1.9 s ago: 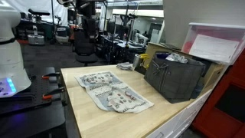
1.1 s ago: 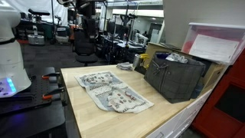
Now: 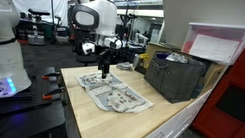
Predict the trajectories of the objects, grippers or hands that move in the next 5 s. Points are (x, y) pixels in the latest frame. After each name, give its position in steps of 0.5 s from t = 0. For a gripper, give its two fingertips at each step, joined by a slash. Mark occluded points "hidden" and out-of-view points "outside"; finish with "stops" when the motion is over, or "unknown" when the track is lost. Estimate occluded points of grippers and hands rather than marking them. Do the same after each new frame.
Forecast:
gripper: (104, 78)/(100, 70) (115, 85)/(111, 77) (119, 85)/(113, 78) (118, 96)/(117, 90) (125, 104)/(125, 97) (132, 110)/(132, 101) (135, 113)/(135, 104) (142, 108)/(139, 99) (149, 107)/(142, 99) (152, 108)/(144, 100) (150, 107)/(144, 101)

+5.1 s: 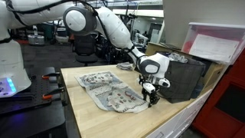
patterned cloth placemat: (112, 91) (112, 92) (114, 93) (112, 92) (111, 92) (110, 91) (109, 90) (108, 88) (106, 86) (105, 85) (104, 83)
gripper: (150, 107)/(144, 101) (149, 106)/(148, 105) (153, 105)/(153, 104) (149, 95)/(149, 95) (141, 87)/(141, 87) (138, 82)/(138, 82) (135, 79)/(135, 80) (131, 77)/(131, 77) (122, 74)/(122, 74) (117, 72)/(117, 72) (115, 68)/(114, 68)

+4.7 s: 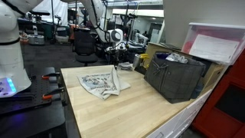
gripper: (115, 70)/(115, 70) (114, 67)/(114, 67) (111, 67)/(111, 67) (112, 66)/(112, 66) (119, 66)/(117, 65) (129, 73)/(125, 73) (129, 86)/(122, 85) (120, 89)/(113, 84) (113, 88)/(106, 81) (110, 87)/(103, 80) (106, 87)/(102, 81)

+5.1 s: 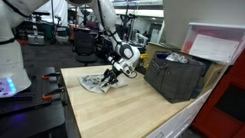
gripper: (105, 86)/(102, 82) (105, 84)/(105, 84) (110, 85)/(110, 85) (107, 79)/(106, 79) (101, 74)/(101, 74) (96, 73)/(96, 73) (92, 70)/(89, 69) (100, 70)/(92, 68) (106, 79)/(97, 75) (100, 79)/(94, 74) (98, 80)/(93, 74)

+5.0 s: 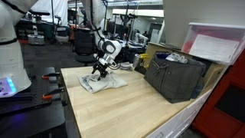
gripper: (98, 80)/(93, 74) (100, 79)/(94, 73) (100, 79)/(94, 73) (98, 78)/(96, 76) (98, 76)/(98, 76) (91, 72)/(91, 72) (91, 70)/(87, 67) (101, 69)/(93, 65) (110, 69)/(102, 67) (108, 65)/(100, 65) (106, 68)/(98, 67)

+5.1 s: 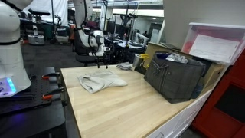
gripper: (107, 68)/(99, 68) (109, 70)/(102, 70) (109, 73)/(106, 73) (111, 72)/(107, 72) (110, 70)/(105, 71) (105, 70)/(104, 70) (107, 70)/(106, 70) (109, 69)/(106, 69) (105, 72)/(98, 71) (104, 68)/(96, 68) (108, 68)/(100, 69)

